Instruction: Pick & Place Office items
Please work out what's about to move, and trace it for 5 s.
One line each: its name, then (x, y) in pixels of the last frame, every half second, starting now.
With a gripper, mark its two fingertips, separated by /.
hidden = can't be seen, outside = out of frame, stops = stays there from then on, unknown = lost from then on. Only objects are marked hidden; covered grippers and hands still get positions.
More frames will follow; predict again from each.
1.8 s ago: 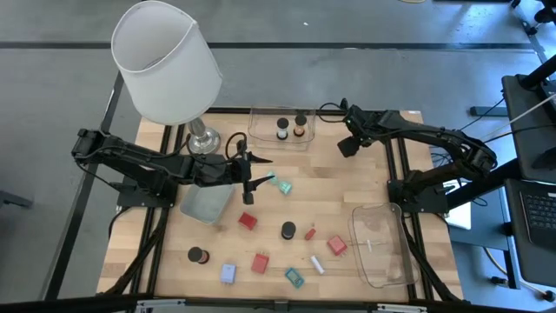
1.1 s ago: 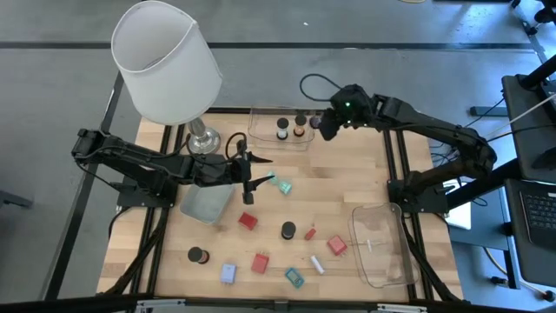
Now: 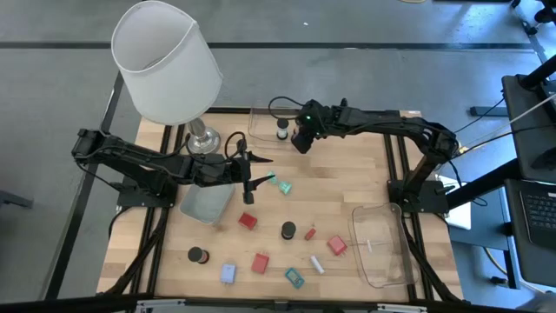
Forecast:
robot's right gripper: (300, 135)/(307, 128) (298, 138)/(305, 130) (300, 136)/(307, 128) (300, 136)/(307, 128) (297, 136)/(307, 125) (304, 134)/(312, 121) (316, 185)/(316, 171) (317, 220)/(313, 208) (314, 236)/(309, 224) (312, 239)/(306, 228) (314, 243)/(312, 240)

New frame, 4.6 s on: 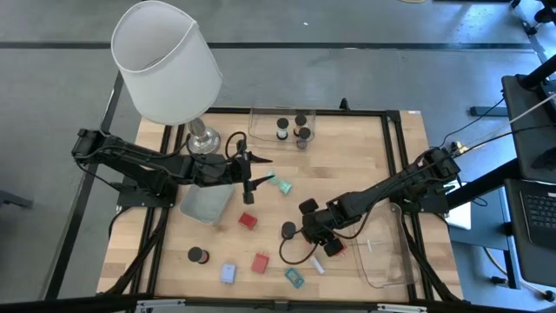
robot's left gripper: (273, 162)/(275, 175) (273, 162)/(275, 175) (273, 162)/(275, 175) (273, 162)/(275, 175) (273, 162)/(275, 175) (273, 162)/(275, 175) (273, 162)/(275, 175) (273, 162)/(275, 175) (273, 162)/(275, 175) (273, 162)/(275, 175) (273, 173)/(273, 189)
robot's right gripper: (312, 239)/(307, 230) (313, 243)/(312, 239) (335, 211)/(335, 206) (360, 214)/(360, 209) (362, 219)/(363, 215) (361, 222)/(362, 218) (359, 223)/(361, 219) (359, 224)/(361, 217) (356, 224)/(361, 213) (336, 228)/(340, 217) (329, 228)/(335, 210)

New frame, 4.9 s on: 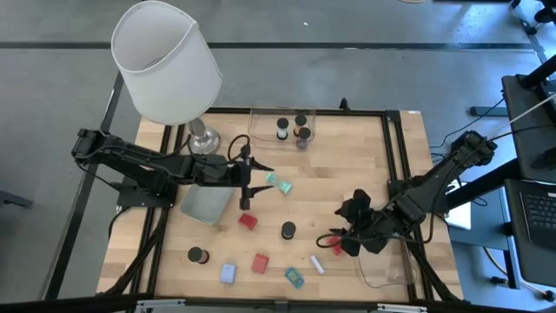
mint green hourglass: (279, 183) (279, 183) (279, 183) (279, 183) (279, 182) (288, 176) (297, 175) (302, 179) (302, 178) (301, 174) (299, 155)
robot's left gripper: (274, 171)/(274, 186) (277, 169)/(277, 187) (276, 171)/(270, 186) (274, 170)/(266, 184) (273, 173)/(268, 183) (278, 165)/(276, 175) (286, 170)/(286, 181) (293, 173)/(293, 185) (293, 171)/(293, 183) (295, 168)/(295, 183) (274, 134)/(282, 152)
robot's right gripper: (330, 229)/(335, 213) (329, 225)/(333, 206) (337, 218)/(340, 199) (336, 216)/(339, 196) (336, 216)/(339, 196) (331, 200)/(336, 181) (317, 186)/(321, 166) (309, 189)/(311, 166) (309, 186)/(310, 171) (308, 184)/(310, 171) (310, 173)/(313, 160)

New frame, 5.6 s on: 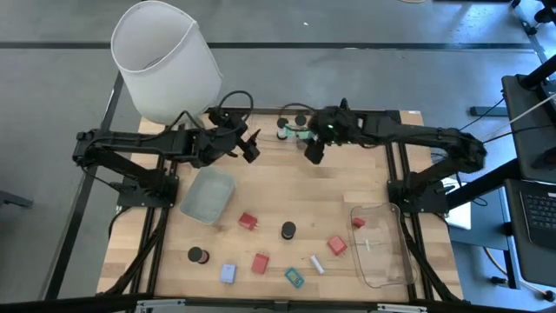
robot's left gripper: (246, 113)/(260, 128) (228, 98)/(244, 112) (221, 94)/(237, 106) stops
robot's right gripper: (303, 140)/(309, 130) (297, 138)/(302, 128) (298, 137)/(303, 127) (298, 134)/(303, 125) (296, 135)/(301, 126) (295, 137)/(300, 128) (293, 136)/(298, 127) (286, 135)/(291, 125) stops

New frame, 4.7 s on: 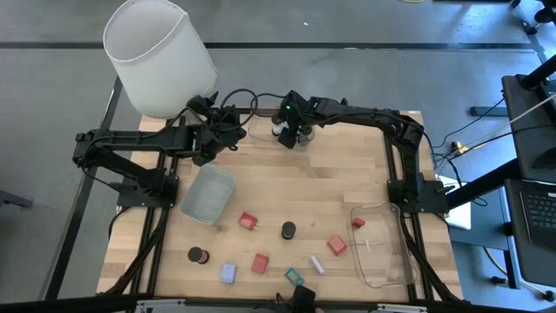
blue hourglass with black caps: (288, 230) (288, 230) (288, 230) (288, 230) (288, 230) (288, 230) (288, 230) (288, 230) (288, 230) (285, 213) (277, 168)
robot's left gripper: (218, 92)/(233, 104) (218, 92)/(233, 104) (218, 91)/(233, 104) (251, 114)/(262, 130) (277, 157)/(280, 175) (291, 203)/(284, 221) (294, 217)/(286, 236) (294, 218)/(285, 237) (296, 221)/(288, 239) (295, 223)/(290, 235) (287, 164)/(293, 176)
robot's right gripper: (283, 132)/(289, 123) (283, 133)/(288, 123) (292, 126)/(299, 113) (312, 130)/(318, 115) (332, 152)/(339, 138) (337, 168)/(343, 154) stops

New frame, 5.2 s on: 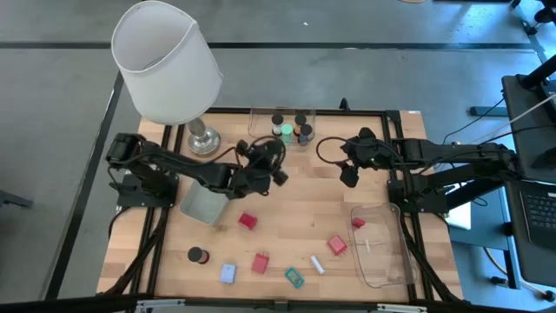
blue hourglass with black caps: (274, 150) (269, 139) (264, 128) (266, 126) (266, 128) (265, 130) (266, 130) hidden (266, 130) stops
robot's left gripper: (271, 142)/(281, 149) (261, 130)/(273, 133) (260, 121)/(271, 122) (262, 119)/(272, 120) (260, 119)/(271, 120) (260, 119)/(272, 120) (261, 115)/(273, 117) (293, 143)/(300, 156) (278, 206)/(274, 221) (254, 210)/(253, 224) (251, 213)/(248, 227)

